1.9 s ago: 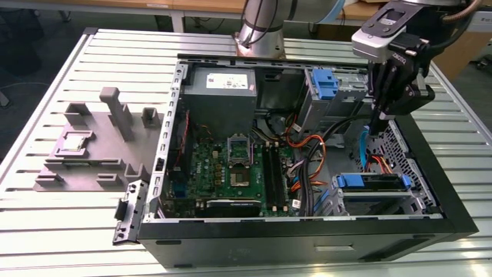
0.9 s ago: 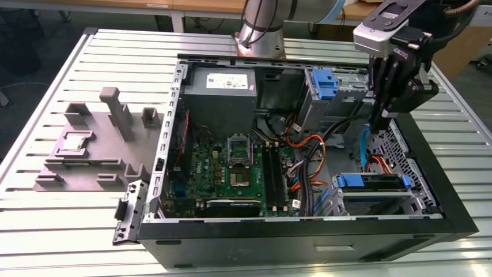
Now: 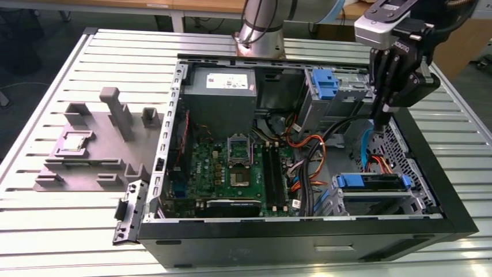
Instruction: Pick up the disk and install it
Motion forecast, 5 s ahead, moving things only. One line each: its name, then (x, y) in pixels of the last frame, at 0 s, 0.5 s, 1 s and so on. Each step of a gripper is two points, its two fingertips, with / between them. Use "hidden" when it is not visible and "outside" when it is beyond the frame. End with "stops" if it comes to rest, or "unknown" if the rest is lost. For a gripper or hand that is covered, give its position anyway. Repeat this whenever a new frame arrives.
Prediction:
blue SATA cable: (366, 142) (366, 143) (366, 144) (366, 145) (365, 147) (365, 148) (364, 148) stops
gripper: (382, 123)/(377, 118) (379, 126)/(375, 121) (379, 129)/(375, 124) (382, 133)/(378, 128) (381, 137)/(377, 133) (378, 140)/(376, 138) (378, 143)/(376, 141) (379, 148)/(375, 143) (379, 150)/(377, 148) (377, 155)/(375, 153) (377, 158)/(375, 156)

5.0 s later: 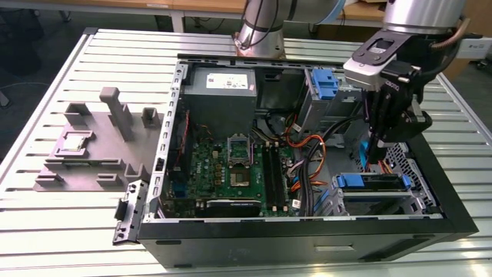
gripper: (377, 158)/(375, 156) (380, 163)/(378, 161) (381, 167)/(379, 165) (380, 166)/(378, 164) (381, 170)/(379, 168) stops

